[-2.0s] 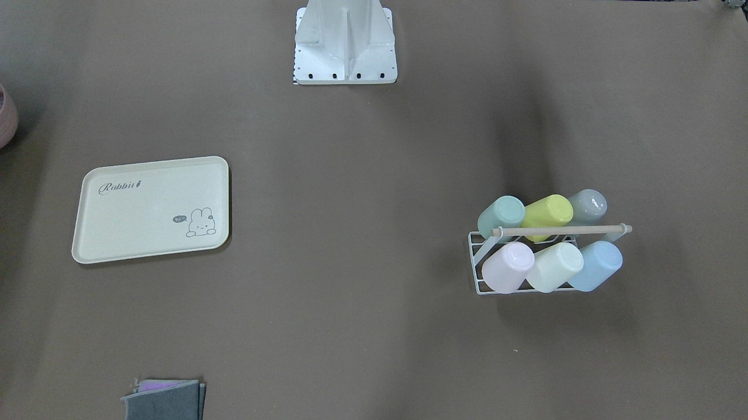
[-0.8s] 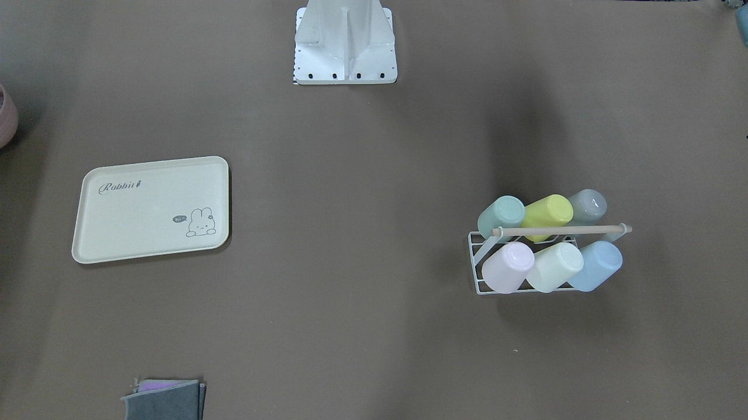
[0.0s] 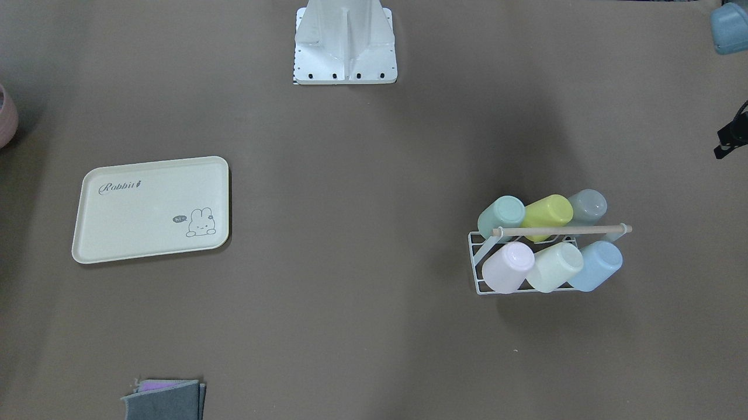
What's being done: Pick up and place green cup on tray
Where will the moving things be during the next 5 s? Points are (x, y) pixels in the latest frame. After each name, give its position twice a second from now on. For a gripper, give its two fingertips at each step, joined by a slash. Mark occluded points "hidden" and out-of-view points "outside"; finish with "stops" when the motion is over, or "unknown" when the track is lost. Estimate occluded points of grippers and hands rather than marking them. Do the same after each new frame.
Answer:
robot's left gripper: outside/(719, 156) (712, 173)/(659, 164) (640, 175)/(586, 161) (594, 179)/(550, 155) (548, 189)/(528, 156) (521, 201)/(526, 163) (482, 200)/(500, 165) (472, 208)/(495, 174) (478, 218)/(500, 184) (487, 226)/(509, 194) (493, 232)/(515, 201)
robot's right gripper: outside outside (1, 233)/outside (65, 224)/(23, 230) (95, 220)/(57, 226) (108, 220)/(80, 225) (106, 217)/(84, 222) (101, 216)/(79, 220) (98, 218)/(83, 220) stops

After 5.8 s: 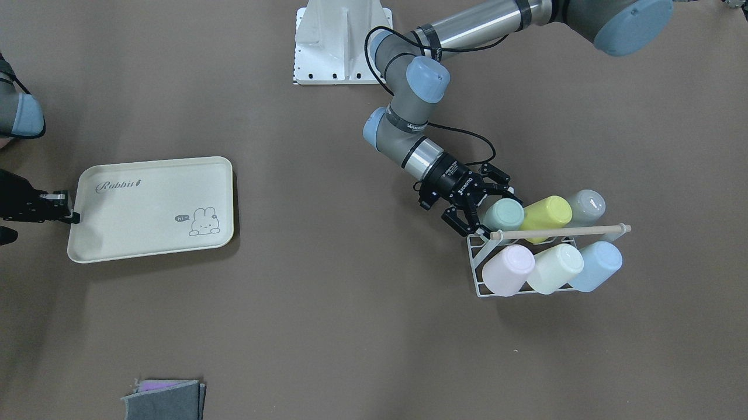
green cup: (500, 219) (502, 218) (503, 216) (505, 204) (506, 189) (502, 177) (478, 175) (455, 172) (429, 173) (390, 192) (351, 212)
white rabbit tray: (152, 209) (166, 230) (180, 251) (225, 258) (279, 259) (323, 260) (329, 258) (335, 257) stops
robot's left gripper: (496, 238)/(520, 207) (499, 238)/(522, 207) (507, 236)/(525, 212) (509, 227)/(527, 202) (511, 210)/(530, 184) (513, 189)/(528, 165) (501, 173)/(501, 160) (487, 162)/(472, 155) (456, 175)/(437, 170) (410, 189)/(383, 187) (367, 221)/(337, 218)
robot's right gripper: (82, 219)/(80, 219) (68, 222)/(66, 222) (92, 257)/(90, 257) (146, 269)/(144, 269) (214, 265)/(212, 265) (251, 263)/(250, 263) (266, 262)/(264, 262) (269, 261)/(264, 262) (260, 262)/(223, 268) (160, 259)/(115, 258) (56, 210)/outside

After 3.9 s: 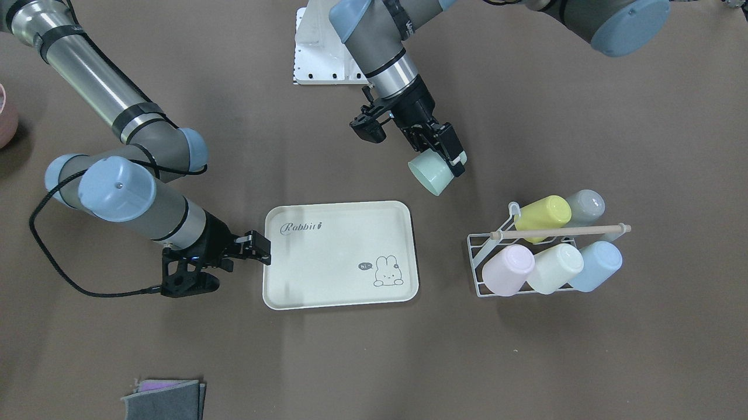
green cup: (435, 170) (395, 190) (356, 209) (334, 225) (331, 238) (329, 250) (346, 257) (349, 258) (347, 257) stops
robot's left gripper: (459, 174)/(442, 167) (418, 186)/(392, 184) (370, 218)/(340, 215) (352, 236)/(319, 231) (348, 253)/(316, 247) (347, 263)/(315, 258) (363, 268)/(331, 266) (364, 269)/(332, 268) (361, 268)/(329, 268) stops
robot's right gripper: (267, 262)/(234, 268) (175, 261)/(131, 261) (72, 219)/(9, 214) outside outside outside outside outside stops

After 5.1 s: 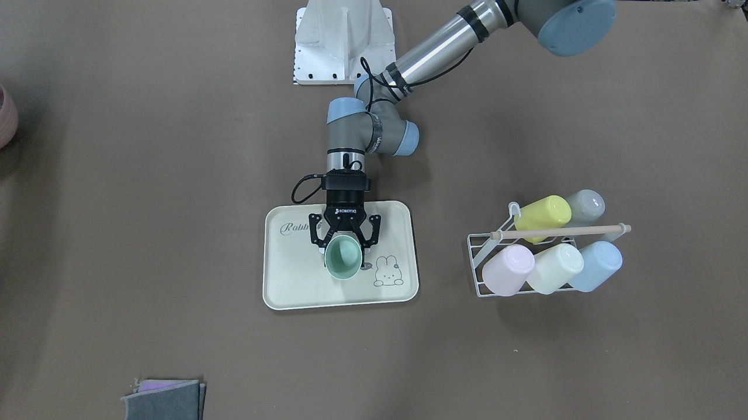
green cup: (342, 255) (342, 249) (341, 242) stops
robot's left gripper: (358, 266)/(327, 265) (359, 258)/(321, 256) (362, 248)/(320, 247) (362, 238)/(318, 235) (357, 225)/(313, 217) (352, 227)/(307, 212) (356, 249)/(310, 229) (430, 259)/(378, 242) (584, 268)/(528, 258) (712, 241)/(656, 234) outside/(722, 191)

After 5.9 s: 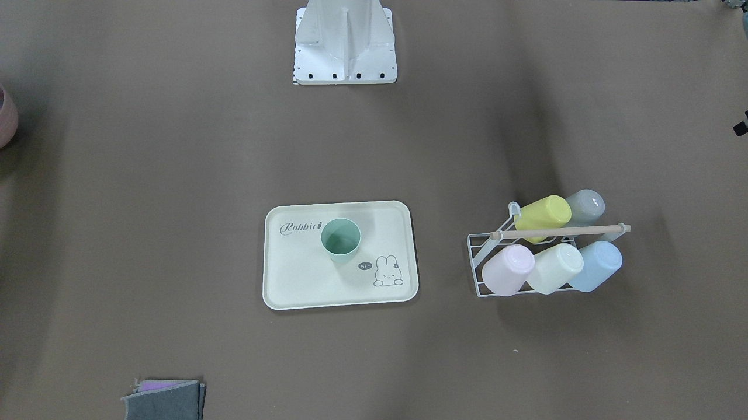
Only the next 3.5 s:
robot's left gripper: outside/(738, 134) outside/(737, 118) outside outside outside stops

